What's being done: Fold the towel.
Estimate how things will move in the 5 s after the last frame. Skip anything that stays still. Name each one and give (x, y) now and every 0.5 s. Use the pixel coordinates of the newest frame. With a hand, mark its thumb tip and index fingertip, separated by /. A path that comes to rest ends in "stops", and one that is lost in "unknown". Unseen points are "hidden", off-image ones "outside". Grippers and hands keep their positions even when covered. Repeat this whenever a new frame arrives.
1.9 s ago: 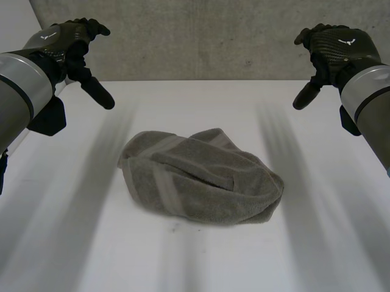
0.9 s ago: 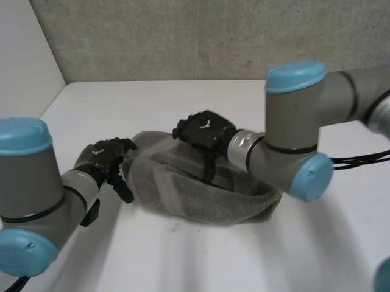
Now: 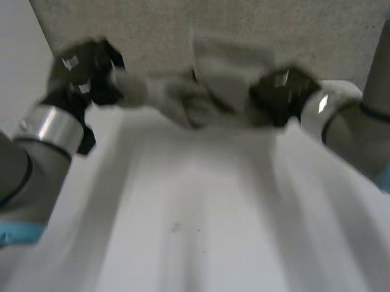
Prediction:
gray towel: (206, 88) (221, 210) (219, 210) (216, 209) (237, 197) (250, 207) (250, 207) (250, 207) (250, 123) (207, 112) (200, 141)
left robot hand: (118, 97)/(123, 71) (130, 217)/(158, 149) (155, 195)/(167, 141) (167, 205)/(179, 154) (177, 215)/(191, 164) (177, 223)/(188, 202) (175, 225)/(186, 196) (175, 224)/(188, 188) (158, 111)/(163, 96) (121, 142)/(126, 128) (119, 192)/(125, 157)
right robot hand: (259, 116)/(251, 95) (279, 167)/(249, 115) (232, 190)/(202, 154) (241, 167)/(229, 151) (339, 131)/(326, 112) (379, 193)/(341, 137) (340, 191)/(314, 151) (372, 178)/(358, 165) (384, 19)/(380, 7) (324, 105)/(311, 92) (324, 155)/(312, 143)

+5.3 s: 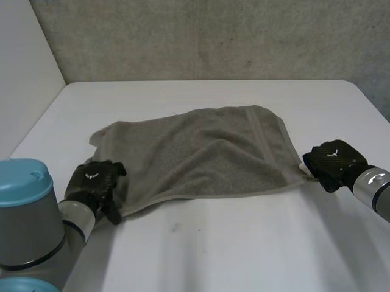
gray towel: (195, 158) (195, 158) (196, 159) (200, 159) (204, 159) (209, 150) (211, 112) (195, 108) (176, 115) (157, 121) (142, 123)
left robot hand: (117, 221)/(124, 173) (117, 219)/(123, 196) (104, 214)/(104, 198) (92, 186)/(90, 169) (80, 152)/(78, 134) (77, 110)/(75, 92) (99, 62)/(100, 49) (104, 100)/(99, 88) (96, 71)/(91, 58) (87, 43)/(83, 27) (77, 28)/(71, 10)
right robot hand: (325, 186)/(313, 173) (326, 187)/(314, 174) (330, 185)/(318, 173) (349, 152)/(339, 140) (371, 113)/(363, 99) (382, 74)/(375, 59) (348, 56)/(340, 42) (322, 106)/(311, 96) (291, 127)/(285, 111) (260, 148)/(258, 126) (266, 145)/(262, 123)

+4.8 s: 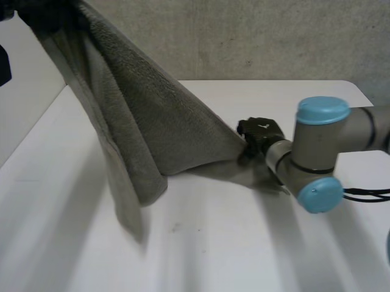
gray towel: (145, 125) (137, 119) (209, 165) (180, 35) (192, 78) (205, 121) (215, 153) (222, 163) stops
left robot hand: (82, 26)/(78, 9) (69, 32)/(60, 12) (85, 126)/(82, 111) outside outside outside (92, 171)/(88, 159) (99, 162)/(98, 147) (120, 143)/(127, 119) (119, 144)/(137, 97) (124, 159)/(139, 102)
right robot hand: (242, 161)/(241, 136) (303, 120)/(292, 105) (332, 128)/(317, 118) outside outside outside (349, 174)/(334, 161) (355, 159)/(338, 147) (329, 131)/(314, 112) (328, 120)/(311, 84) (326, 160)/(308, 114)

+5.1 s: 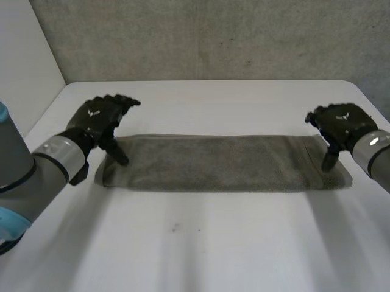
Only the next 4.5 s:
gray towel: (223, 164) (225, 162) (244, 163) (258, 164) (239, 163) (225, 170) (226, 169) (223, 168) (200, 170) (200, 172)
left robot hand: (126, 162)/(140, 103) (122, 181)/(132, 127) (116, 182)/(123, 130) (115, 152)/(120, 91) (121, 113)/(125, 41) (137, 133)/(142, 68) (167, 158)/(175, 97) (171, 172)/(172, 111) (147, 131)/(146, 63) (167, 171)/(171, 115)
right robot hand: (326, 169)/(307, 120) (339, 177)/(326, 148) (365, 171)/(358, 153) (323, 152)/(315, 132) (206, 150)/(187, 132) (165, 194)/(144, 173) (272, 194)/(247, 152) (259, 177)/(247, 156) (186, 191)/(164, 163) (231, 191)/(210, 143)

